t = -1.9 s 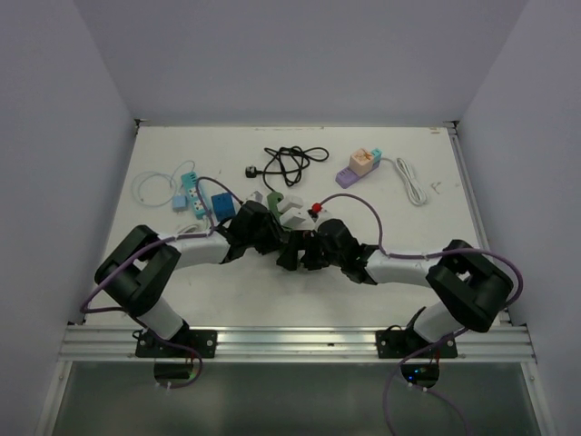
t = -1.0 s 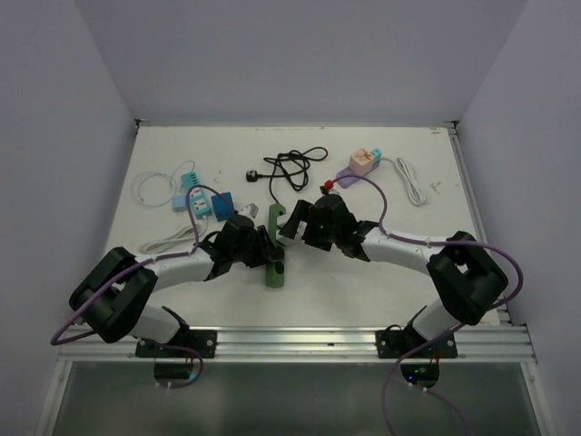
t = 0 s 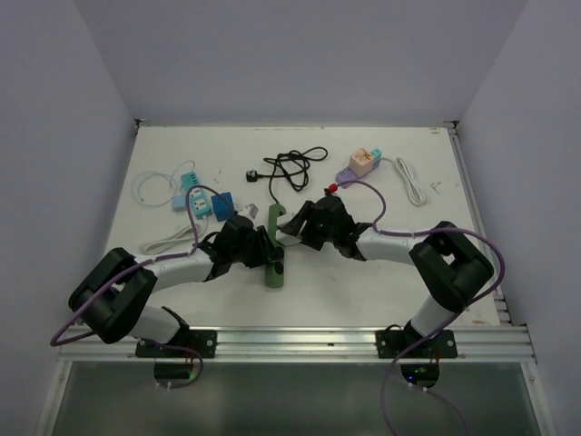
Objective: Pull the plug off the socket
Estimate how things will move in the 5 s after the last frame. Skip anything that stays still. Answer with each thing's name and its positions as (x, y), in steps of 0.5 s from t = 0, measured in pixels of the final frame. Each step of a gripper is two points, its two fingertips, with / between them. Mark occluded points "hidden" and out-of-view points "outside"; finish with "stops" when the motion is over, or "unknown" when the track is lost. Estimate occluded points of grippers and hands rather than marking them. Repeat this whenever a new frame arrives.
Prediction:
green power strip: (276, 245) (275, 245) (277, 245) (281, 251) (281, 253) (284, 250) (285, 250) (286, 246) (268, 237) (253, 233) (257, 239)
white charger plug: (290, 237) (290, 237) (292, 237) (295, 242) (296, 244) (298, 241) (300, 241) (302, 237) (314, 231) (327, 230) (343, 231)
white charger plug: (289, 223) (289, 222) (292, 222) (295, 227) (295, 228) (297, 226) (299, 226) (302, 222) (279, 212) (262, 208) (269, 214)
robot's left gripper: (274, 259)/(282, 257) (274, 259)/(291, 255) (277, 256)/(285, 254) (280, 264)/(287, 261) (280, 265)/(287, 262) (282, 261)/(290, 258) (281, 262)/(288, 260) (282, 256)/(289, 254) (281, 258)/(289, 255) (255, 244)/(263, 239) (259, 251)/(267, 248)
robot's right gripper: (283, 230)/(297, 238) (284, 230)/(296, 239) (285, 229)/(298, 238) (291, 237)/(303, 245) (292, 238)/(304, 247) (294, 233)/(307, 241) (295, 236)/(306, 245) (296, 230)/(308, 239) (302, 231)/(313, 240) (319, 223)/(330, 233) (331, 224)/(346, 229)

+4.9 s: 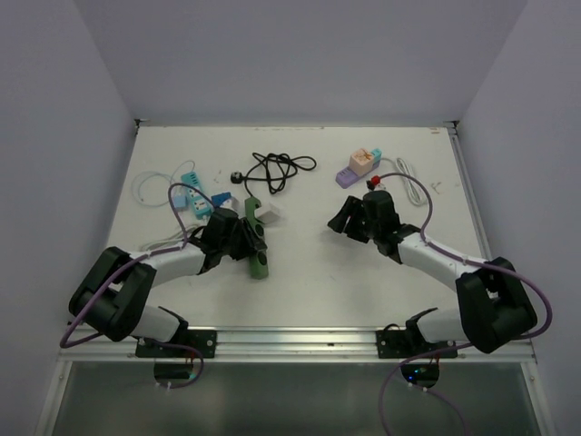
green power strip: (256, 238) (263, 243) (267, 246) (269, 247) (270, 248) (271, 248) (271, 249) (274, 251) (275, 252) (277, 257) (280, 258)
white charger plug: (268, 213) (277, 220) (283, 223) (285, 224) (286, 225) (287, 225) (287, 225) (290, 228) (291, 230) (294, 233) (298, 235)
robot's left gripper: (258, 250)/(265, 246) (266, 257)/(273, 255) (269, 259)/(276, 256) (270, 260)/(278, 258) (271, 260)/(278, 258) (272, 261)/(279, 259) (271, 261)/(281, 258) (273, 250)/(290, 246) (276, 249)/(284, 247) (277, 254)/(284, 252) (279, 253)/(287, 250)
robot's right gripper: (330, 224)/(344, 229) (336, 227)/(352, 231) (339, 240)/(362, 244) (318, 222)/(342, 228) (286, 220)/(309, 230) (275, 216)/(295, 226) (279, 221)/(292, 228) (280, 225)/(292, 232) (283, 225)/(296, 232) (288, 230)/(300, 237) (290, 228)/(303, 235)

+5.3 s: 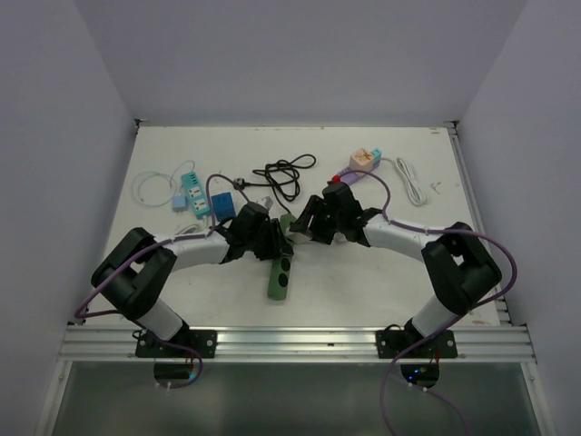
green power strip: (282, 257) (269, 249) (262, 242) (264, 225) (267, 205) (268, 201) (271, 203) (271, 203) (271, 203) (266, 202) (259, 202)
white charger plug: (346, 233) (346, 233) (346, 233) (346, 233) (346, 233) hidden (346, 233) (346, 233) (342, 233) (311, 236) (275, 239)
white charger plug: (300, 234) (306, 227) (312, 220) (314, 225) (314, 236) (309, 246) (309, 248) (309, 248) (309, 248) (300, 254) (286, 263)
robot's left gripper: (281, 254)/(289, 251) (280, 250)/(287, 248) (258, 240)/(265, 236) (265, 229)/(273, 226) (267, 203)/(273, 199) (255, 194)/(274, 185) (235, 171)/(259, 161) (204, 223)/(232, 218) (198, 223)/(227, 220) (189, 222)/(220, 218) (184, 223)/(215, 218)
robot's right gripper: (292, 229)/(306, 236) (295, 226)/(307, 233) (302, 212)/(314, 220) (307, 224)/(322, 227) (301, 233)/(317, 232) (297, 244)/(320, 239) (316, 219)/(341, 217) (340, 218)/(364, 222) (335, 230)/(353, 232) (287, 239)/(304, 238) (260, 237)/(284, 235)

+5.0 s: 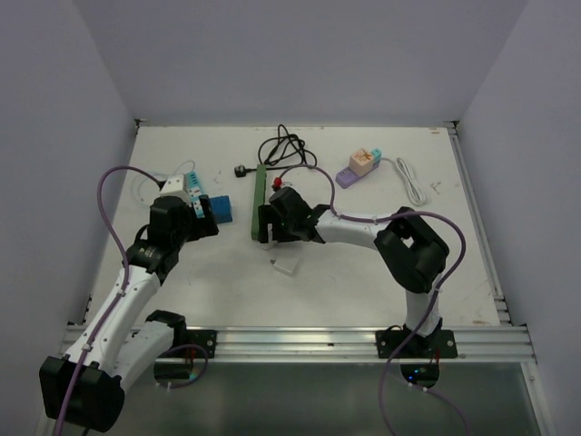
white charger plug: (275, 239) (280, 234) (284, 228) stops
purple power strip: (358, 173) hidden hidden (358, 173) (358, 182) (343, 215) (331, 233) (322, 239) stops
peach cube adapter: (361, 162) (361, 162) (361, 162) hidden hidden hidden hidden (321, 229) stops
small teal plug: (376, 155) (376, 155) (376, 155) (376, 155) hidden hidden hidden (320, 212) hidden hidden hidden
robot's left gripper: (184, 223)/(215, 218) (184, 223)/(215, 218) (185, 223)/(216, 218) (186, 224)/(216, 219) (187, 223)/(217, 218) (192, 224)/(221, 219) (195, 224)/(224, 220) (196, 224)/(225, 221) (198, 225)/(226, 222) (215, 233)/(240, 228) (250, 247)/(275, 244)
robot's right gripper: (260, 237)/(284, 235) (289, 207)/(317, 209) (322, 166)/(347, 176) (340, 170)/(361, 182) (346, 182)/(359, 190) (332, 229)/(348, 230) (317, 248)/(332, 245) (311, 261)/(337, 256) (312, 245)/(341, 242) (309, 236)/(337, 233) (313, 239)/(340, 236)

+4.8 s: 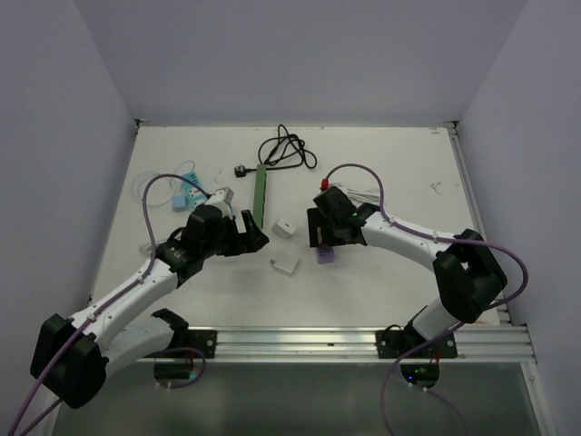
purple power strip: (321, 238) (321, 238) (321, 234) (321, 232) (317, 231) (313, 234) (311, 236) (310, 236) (311, 238) (306, 233) (305, 232)
peach cube adapter: (321, 229) (322, 229) (328, 226) (333, 225) (333, 227) (327, 231) (325, 233) (324, 234) (326, 237) (331, 240) (366, 239)
small teal plug: hidden hidden hidden (330, 209) (330, 210) (326, 214) (325, 217) (325, 219) (327, 221) (321, 217) (320, 216)
robot's left gripper: (242, 242)/(267, 239) (262, 254)/(287, 252) (281, 251)/(307, 249) (301, 242)/(327, 240) (308, 244)/(329, 243) (308, 246)/(319, 245) (306, 247)/(316, 246) (306, 247)/(315, 246) (304, 249)/(313, 249) (298, 243)/(308, 242) (299, 243)/(308, 242)
robot's right gripper: (314, 242)/(340, 239) (310, 227)/(334, 225) (320, 222)/(338, 223) (324, 220)/(339, 225) (323, 221)/(336, 228) (319, 225)/(331, 231) (318, 227)/(330, 234) (317, 231)/(330, 239) (319, 234)/(331, 242) (324, 234)/(336, 242) (358, 234)/(374, 241)

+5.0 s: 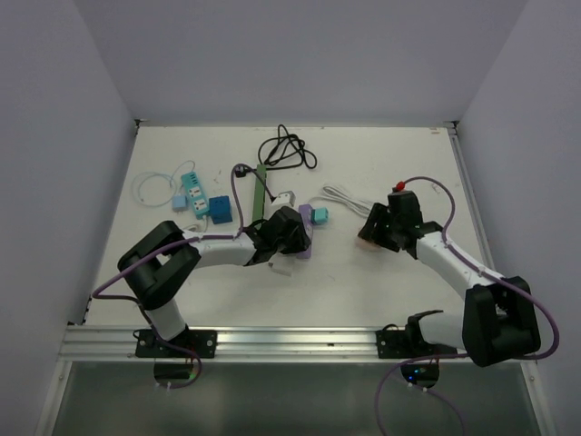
purple power strip: (305, 232) (305, 232) (305, 232) (306, 233) (306, 234) (307, 234) (306, 234) (302, 234) (303, 234) (309, 234) (322, 233)
peach cube adapter: (369, 239) (386, 244) (386, 257) (386, 257) (386, 257) (386, 257) (386, 257) (386, 257) (387, 261) (389, 271) (389, 271)
small teal plug: (320, 216) (321, 216) (322, 217) (322, 218) (322, 219) (323, 221) (324, 221) (334, 225) (359, 234) (366, 241) (365, 240)
robot's left gripper: (299, 243)/(308, 242) (300, 243)/(309, 242) (301, 244)/(310, 243) (302, 245)/(310, 244) (302, 246)/(311, 245) (302, 246)/(311, 245) (300, 247)/(308, 245) (297, 247)/(305, 245) (298, 247)/(306, 245) (305, 247)/(313, 246) (320, 245)/(327, 243)
robot's right gripper: (361, 234)/(377, 241) (378, 235)/(399, 242) (369, 222)/(396, 232) (337, 210)/(356, 220) (322, 215)/(335, 225) (320, 217)/(327, 222) (320, 217)/(325, 220) (331, 218)/(336, 221) (355, 230)/(360, 234) (361, 229)/(381, 243) (376, 206)/(400, 218)

